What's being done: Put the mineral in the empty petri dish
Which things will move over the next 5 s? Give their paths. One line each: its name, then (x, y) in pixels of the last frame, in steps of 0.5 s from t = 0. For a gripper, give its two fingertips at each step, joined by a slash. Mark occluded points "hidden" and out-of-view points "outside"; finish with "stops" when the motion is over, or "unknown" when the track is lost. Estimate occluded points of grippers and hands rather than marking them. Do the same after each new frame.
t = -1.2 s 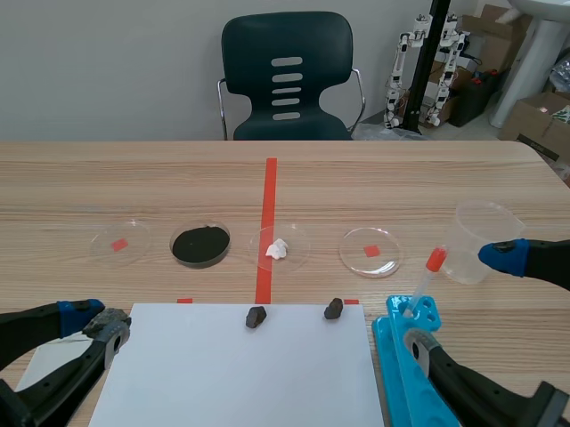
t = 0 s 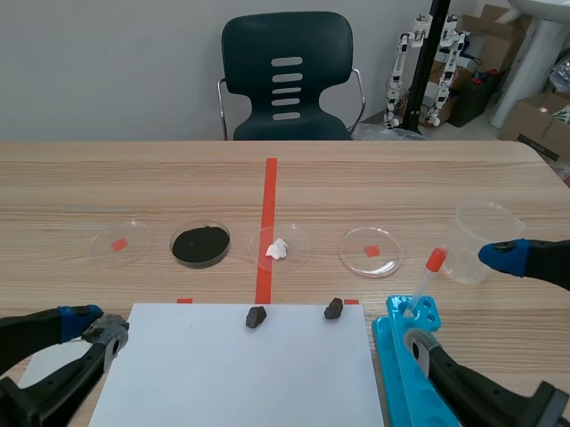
robot's left gripper: (98, 319)/(111, 329) (90, 240)/(103, 241) (97, 203)/(108, 202) (102, 224)/(112, 223) (114, 240)/(124, 240) (111, 232)/(120, 231) (114, 231)/(124, 231) (108, 232)/(130, 231) (88, 234)/(149, 230) (78, 227)/(140, 225) (80, 222)/(143, 221)

